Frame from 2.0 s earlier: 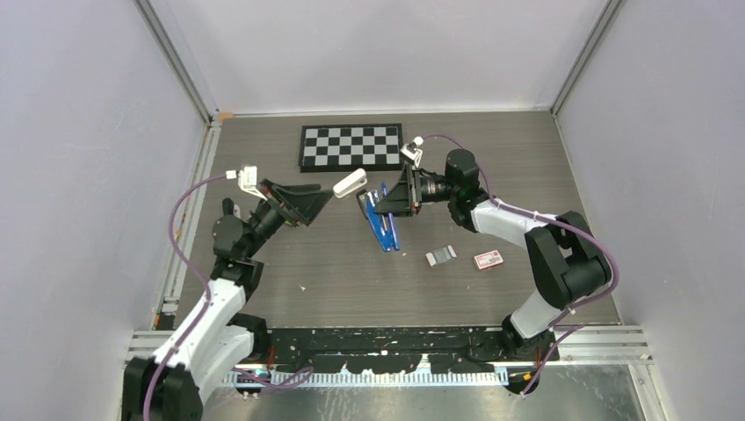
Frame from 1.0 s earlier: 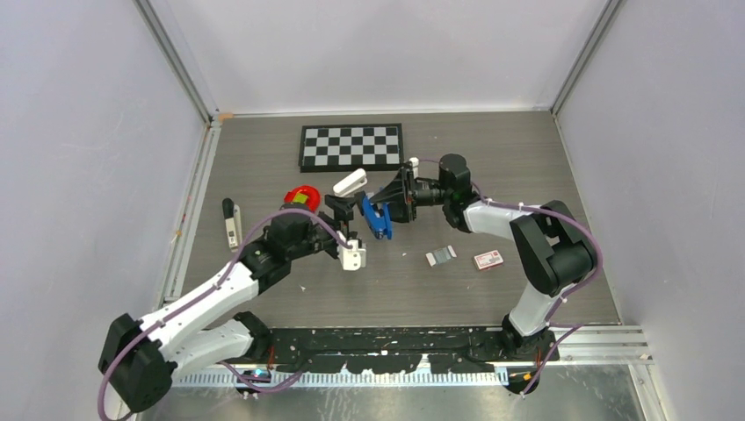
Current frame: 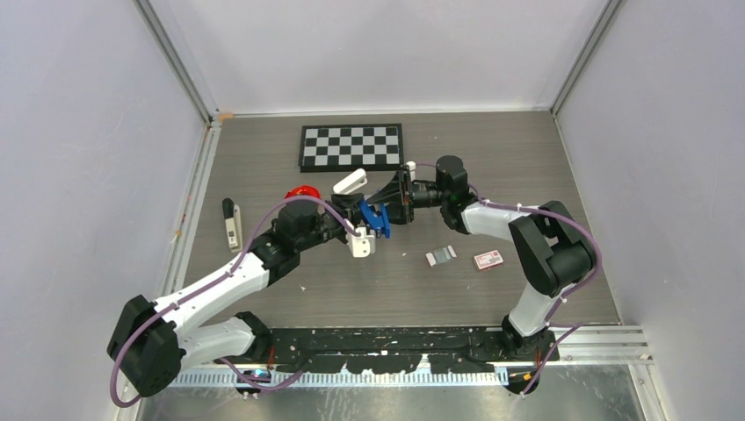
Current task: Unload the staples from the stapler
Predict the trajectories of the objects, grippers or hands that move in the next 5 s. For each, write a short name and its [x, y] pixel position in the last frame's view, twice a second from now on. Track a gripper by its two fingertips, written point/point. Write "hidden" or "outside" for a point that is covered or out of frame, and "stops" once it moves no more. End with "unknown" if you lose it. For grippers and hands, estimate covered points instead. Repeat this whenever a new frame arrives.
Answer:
blue stapler: [374, 217] [379, 217] [376, 215] [374, 213] [386, 212] [391, 220] [388, 214] [389, 209] [390, 203] [391, 196] [388, 185]
robot's left gripper: [362, 197]/[364, 208] [359, 206]/[360, 217] [356, 210]/[358, 221] [355, 215]/[359, 225] [364, 216]/[369, 226] [368, 227]/[373, 235] [367, 221]/[372, 228] [367, 217]/[373, 224] [369, 211]/[374, 218] [369, 205]/[375, 212] [369, 197]/[374, 203]
robot's right gripper: [366, 204]/[368, 218] [365, 199]/[370, 229] [378, 187]/[381, 216] [418, 174]/[428, 188] [422, 251]/[412, 217] [413, 243]/[399, 214] [434, 220]/[429, 196] [418, 230]/[406, 203] [420, 208]/[410, 180] [428, 204]/[428, 177] [392, 201]/[394, 178]

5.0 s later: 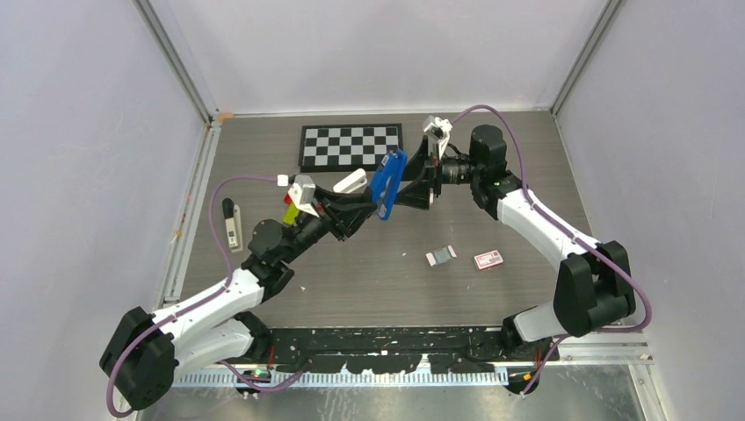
blue stapler: [388, 184] [379, 172] [371, 166] [374, 169] [377, 172] [386, 190] [401, 215] [402, 216] [399, 221] [398, 228] [395, 231]
robot's left gripper: [369, 196]/[374, 202] [365, 184]/[370, 190] [356, 183]/[361, 189] [364, 184]/[368, 189] [366, 185]/[369, 190] [369, 207]/[373, 212] [380, 225]/[383, 230] [368, 228]/[372, 233] [365, 235]/[369, 240] [365, 245]/[370, 251] [366, 240]/[371, 247]
robot's right gripper: [391, 200]/[392, 178] [386, 195]/[385, 174] [396, 204]/[392, 181] [379, 202]/[374, 182] [374, 191]/[371, 181] [384, 212]/[384, 204] [408, 235]/[409, 227] [421, 230]/[422, 220] [430, 223]/[431, 212] [431, 229]/[431, 218] [435, 222]/[434, 209]

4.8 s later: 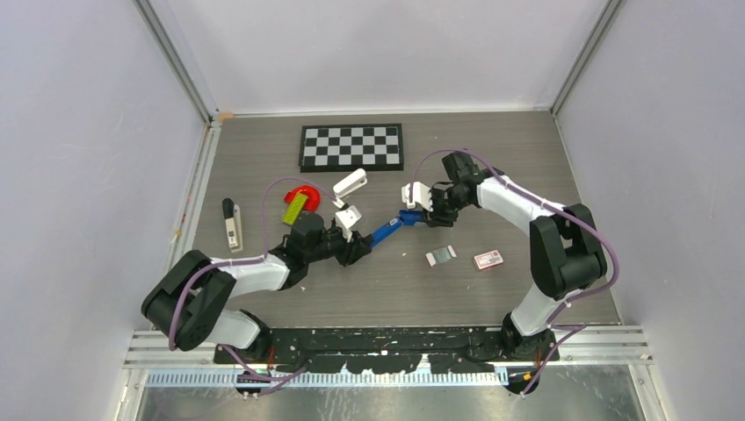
blue stapler: [397, 227] [393, 236] [396, 230] [399, 222] [400, 211] [394, 203] [397, 177] [399, 192] [406, 189] [406, 188] hidden
robot's left gripper: [364, 241]/[369, 248] [362, 251]/[367, 258] [365, 243]/[370, 250] [369, 242]/[374, 248] [388, 232]/[393, 234] [386, 221]/[390, 221] [383, 192]/[390, 194] [386, 197]/[392, 201] [395, 174]/[412, 189] [375, 181]/[402, 197] [415, 211]/[441, 221]
robot's right gripper: [432, 224]/[431, 212] [429, 232]/[428, 219] [434, 225]/[433, 212] [428, 228]/[429, 216] [403, 234]/[404, 227] [410, 230]/[414, 219] [438, 214]/[446, 199] [458, 212]/[465, 198] [466, 215]/[468, 195] [472, 217]/[486, 198] [473, 216]/[493, 203]

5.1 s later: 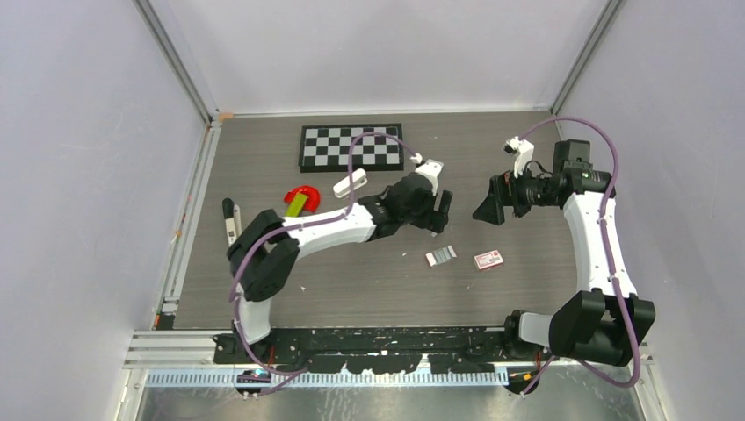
small silver staple strip: [435, 233] hidden hidden hidden hidden hidden hidden hidden hidden [413, 222] [412, 218]
robot's left gripper: [421, 210]/[446, 219] [429, 222]/[446, 234] [431, 229]/[442, 238] [433, 228]/[443, 236] [434, 229]/[441, 235] [433, 231]/[438, 236] [436, 233]/[438, 235] [427, 237]/[429, 239] [419, 227]/[421, 228] [414, 226]/[415, 227] [410, 220]/[410, 221]
robot's right gripper: [475, 215]/[495, 202] [484, 212]/[505, 203] [483, 213]/[503, 204] [483, 214]/[503, 205] [483, 214]/[502, 205] [483, 214]/[502, 205] [483, 214]/[502, 205] [482, 216]/[500, 207] [475, 223]/[488, 212] [443, 228]/[450, 215] [419, 209]/[424, 207]

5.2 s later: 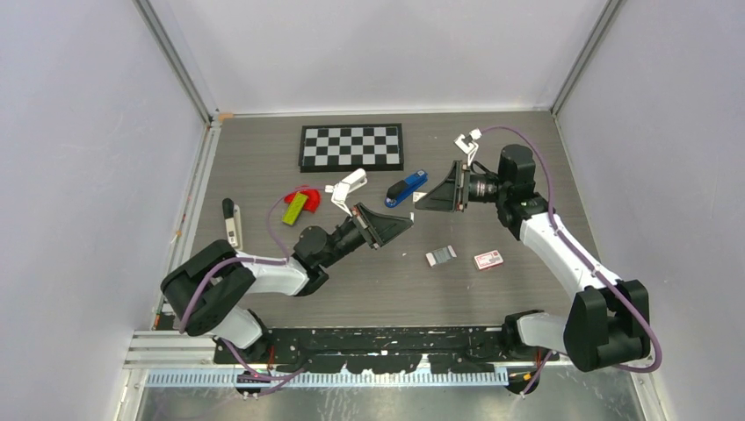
small silver staple strip: [412, 216] [412, 216] [413, 216] [413, 216] [413, 219] [419, 225] [436, 230] hidden hidden [442, 247] [445, 245]
robot's left gripper: [410, 219]/[411, 220] [410, 219]/[411, 219] [411, 215]/[411, 216] [410, 214]/[411, 214] [410, 214]/[411, 214] [399, 217]/[402, 218] [376, 229]/[388, 234] [374, 242]/[388, 245] [374, 242]/[388, 245] [375, 245]/[389, 248] [403, 259]/[413, 282]
robot's right gripper: [416, 205]/[418, 204] [411, 205]/[412, 205] [408, 209]/[409, 208] [408, 209]/[409, 208] [408, 208]/[408, 208] [413, 216]/[414, 216] [437, 230]/[440, 227] [442, 247]/[446, 244] [436, 249]/[440, 247] [434, 247]/[438, 245] [447, 232]/[451, 231]

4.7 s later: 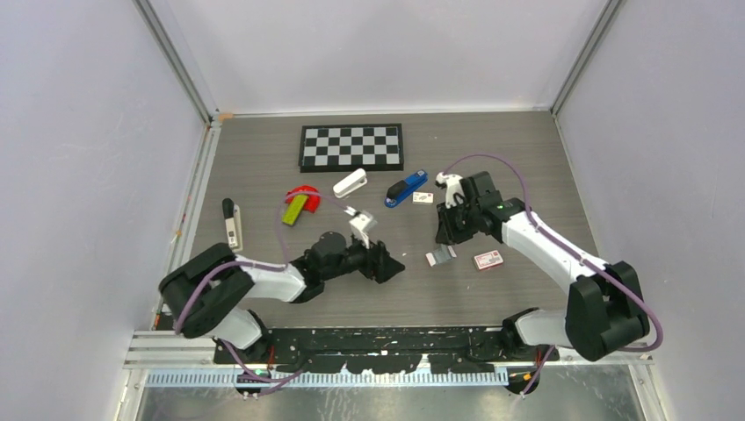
robot's left gripper: [390, 254]/[404, 265] [415, 251]/[423, 275] [431, 251]/[437, 273] [432, 255]/[437, 268] [423, 253]/[429, 264] [409, 251]/[421, 267] [389, 253]/[402, 269] [381, 253]/[395, 269] stops
robot's right gripper: [439, 240]/[443, 238] [446, 234]/[449, 233] [445, 234]/[449, 233] [445, 234]/[449, 233] [441, 238]/[444, 237] [425, 248]/[429, 246] stops

